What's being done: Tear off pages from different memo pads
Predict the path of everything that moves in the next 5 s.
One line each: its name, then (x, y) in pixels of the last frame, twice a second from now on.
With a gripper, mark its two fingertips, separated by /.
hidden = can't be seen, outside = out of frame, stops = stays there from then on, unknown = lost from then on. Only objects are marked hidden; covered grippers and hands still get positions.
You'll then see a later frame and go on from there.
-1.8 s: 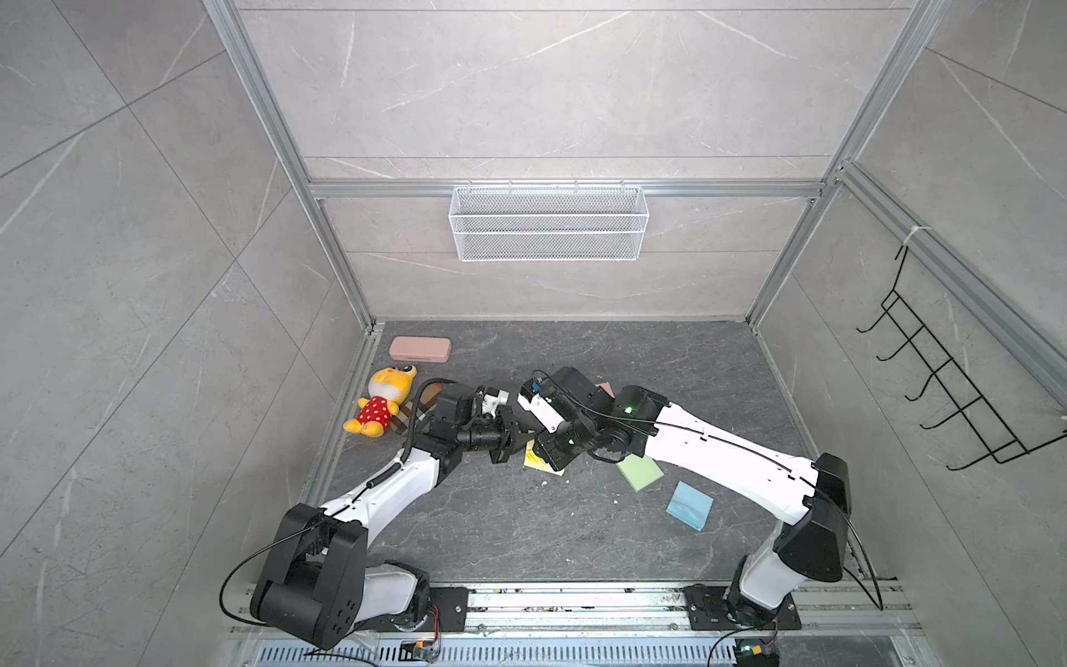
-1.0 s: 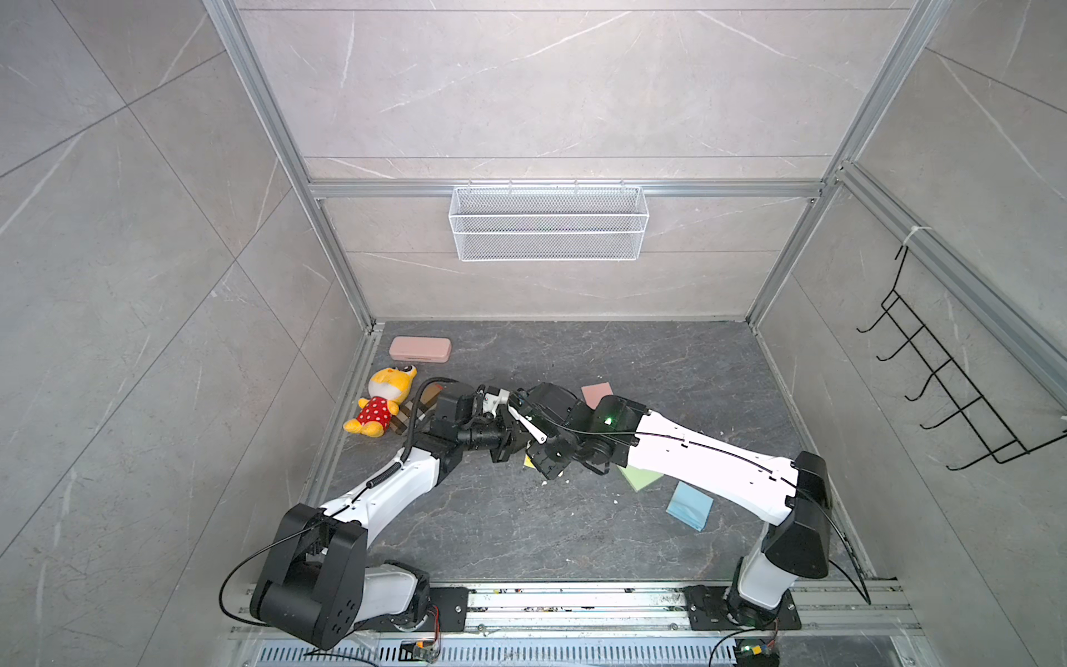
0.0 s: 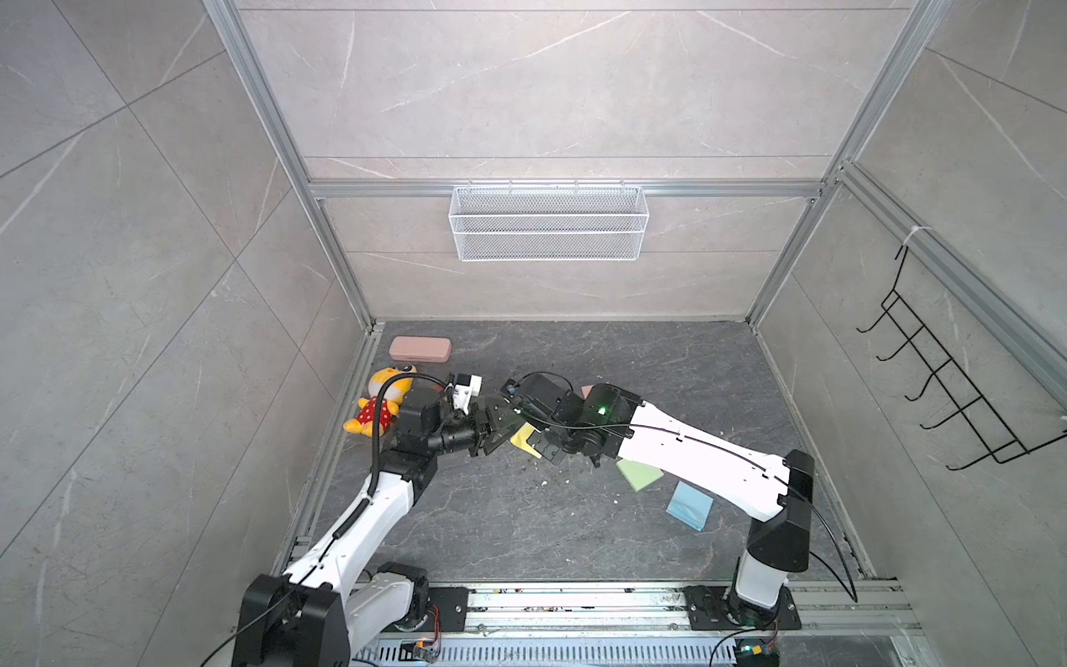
yellow memo pad: (530, 440) (532, 430) (538, 422) (531, 421) (507, 423) stops
yellow memo page: (530, 439) (531, 422) (537, 418) (531, 421) hidden (514, 505) (500, 510) (490, 514) stops
robot's left gripper: (517, 427)/(526, 411) (523, 436)/(535, 427) (536, 425)/(536, 425) (527, 434)/(528, 434) (491, 431)/(492, 430) (512, 430)/(514, 428) (475, 425)/(486, 412) (488, 414)/(504, 404) (546, 423)/(562, 417) stops
robot's right gripper: (547, 425)/(548, 424) (544, 411)/(544, 410) (554, 402)/(554, 401) (595, 381)/(596, 380) (556, 458)/(556, 457) (520, 495)/(520, 495) (473, 518)/(482, 514) (525, 436)/(542, 439) (583, 418)/(597, 423) (583, 418)/(589, 420) (581, 418)/(582, 418)

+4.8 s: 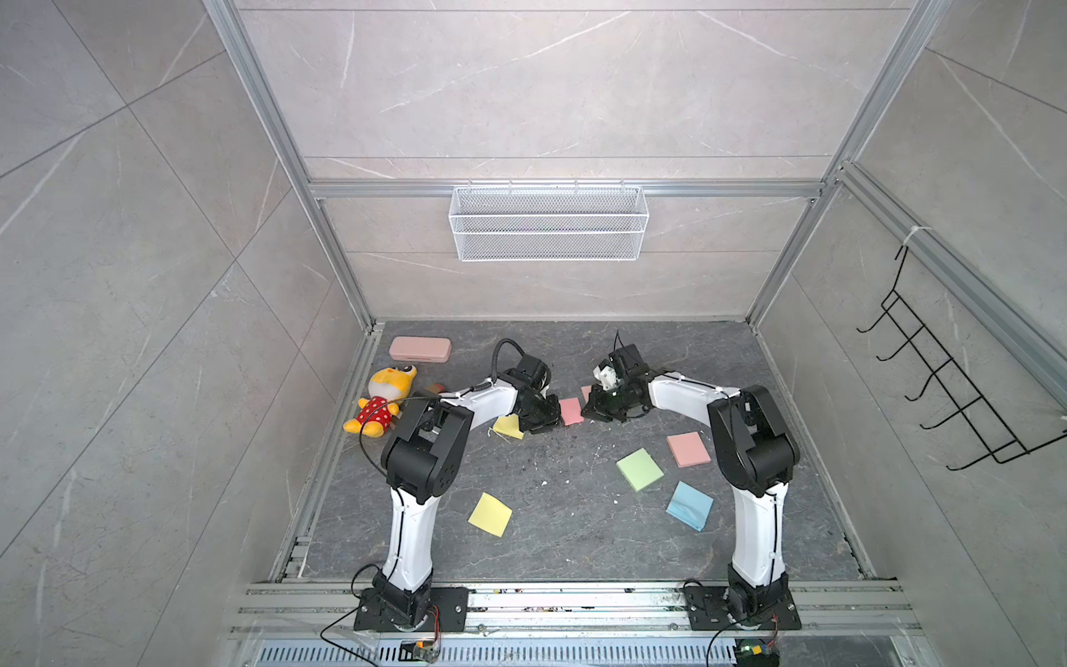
bright pink memo pad: (568, 412) (567, 412) (565, 413) (562, 416) (555, 423) (546, 429) (547, 427) (554, 431) (558, 439) stops
robot's left gripper: (552, 429)/(563, 425) (537, 419)/(552, 411) (553, 423)/(564, 418) (531, 422)/(546, 412) (539, 424)/(551, 411) (543, 419)/(547, 414) (540, 411)/(540, 411) (554, 423)/(555, 422) stops
robot's right gripper: (581, 414)/(583, 415) (580, 416)/(586, 419) (579, 417)/(582, 419) (579, 417)/(580, 417) (566, 428)/(566, 428) (563, 436)/(564, 436) (562, 436)/(570, 443) (551, 450)/(570, 436) stops

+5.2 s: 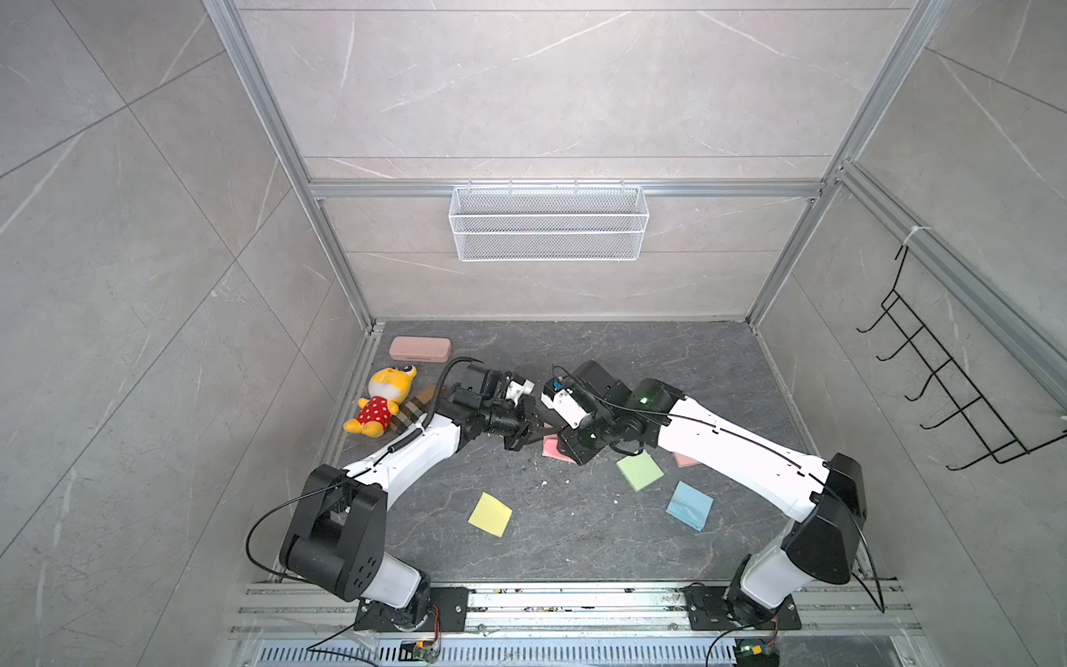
robot's right gripper: (559, 450)/(570, 441) (556, 448)/(557, 448) (552, 449)/(552, 449) (562, 440)/(572, 435) (562, 453)/(572, 445) (562, 450)/(565, 448) (548, 427)/(559, 421) (566, 444)/(575, 436) (564, 447)/(569, 442) stops

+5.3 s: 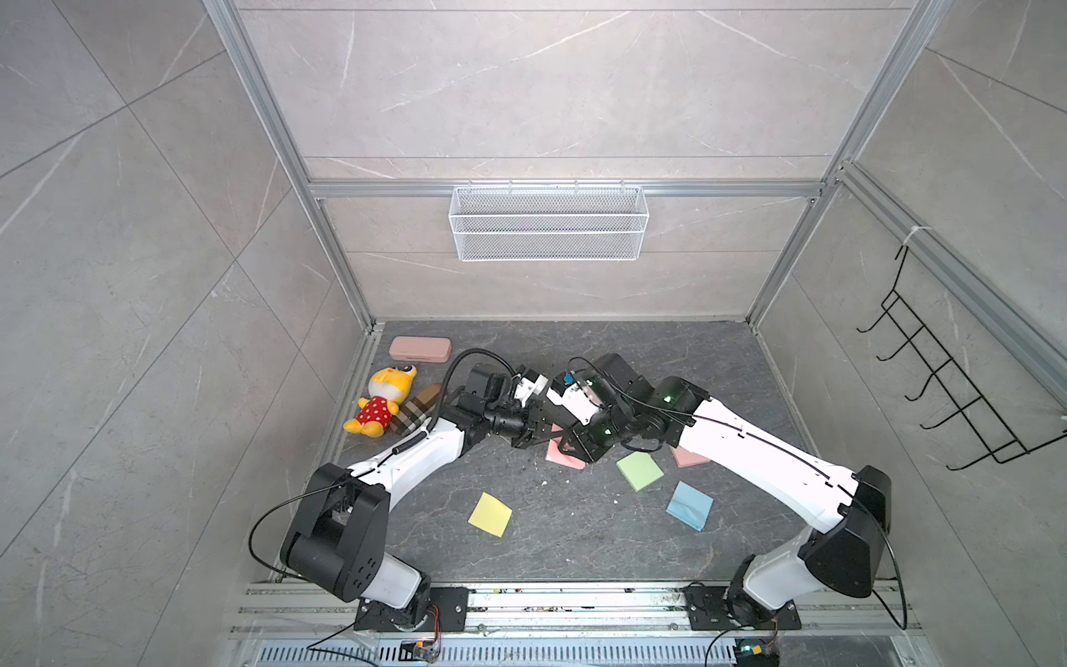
robot's right gripper: (560, 450)/(568, 443) (560, 447)/(566, 441) (571, 457)/(579, 450) (571, 469)/(580, 455) (567, 464)/(574, 455) (564, 460)/(565, 460) (568, 458)/(572, 455) (572, 451)/(574, 450) (569, 457)/(579, 448) stops

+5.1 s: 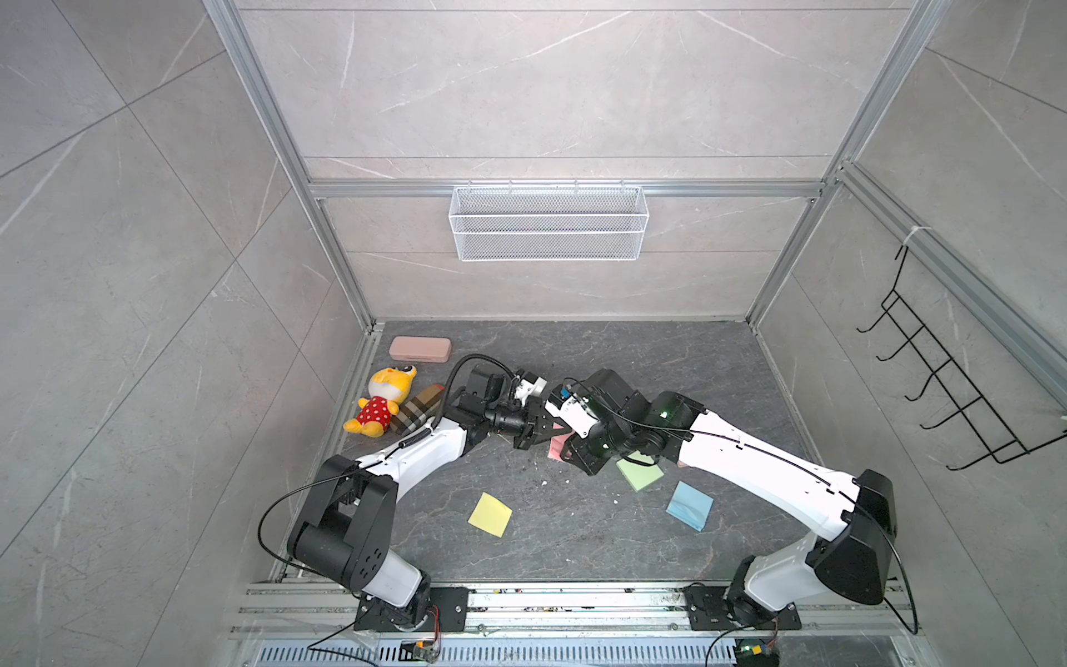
robot's right gripper: (562, 458)/(570, 449) (564, 455)/(569, 451) (574, 444)/(575, 443) (571, 450)/(582, 440) (565, 463)/(574, 451) (561, 454)/(568, 446) (561, 453)/(567, 447) (558, 457)/(563, 453) (566, 445)/(566, 445) (567, 435)/(568, 434) (577, 436)/(594, 430)

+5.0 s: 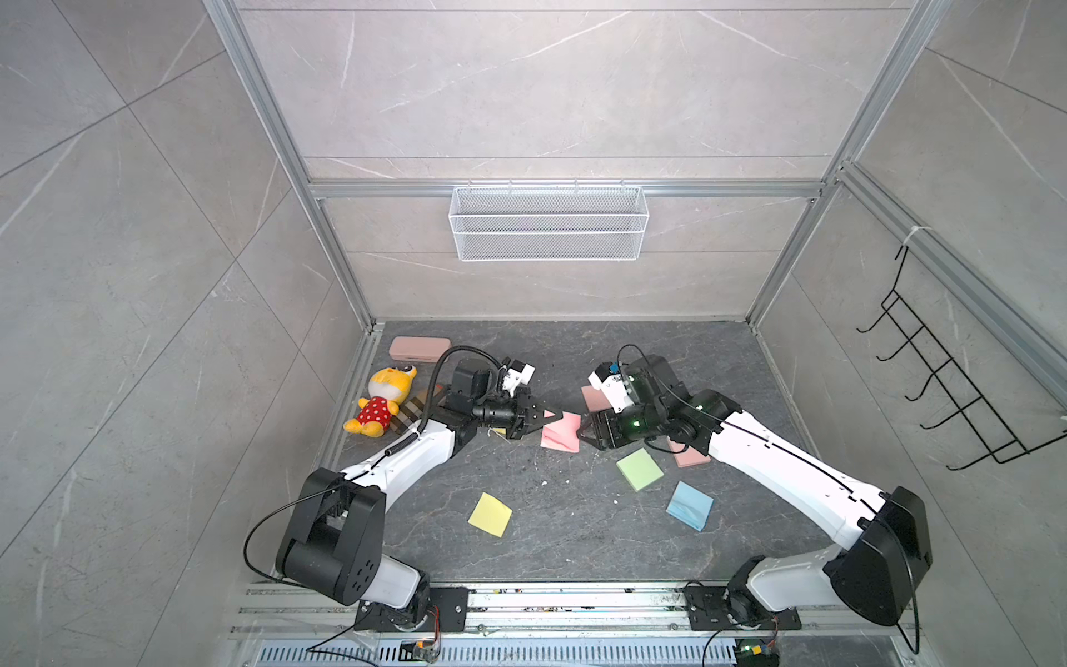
robot's right gripper: (577, 436)/(594, 430) (569, 434)/(575, 436) (574, 433)/(575, 434) (575, 433)/(582, 435) (565, 450)/(577, 437) (563, 453)/(571, 443) (556, 451)/(565, 439) (555, 448)/(564, 438) (558, 449)/(566, 441) (558, 443)/(559, 442) (580, 421)/(580, 420)

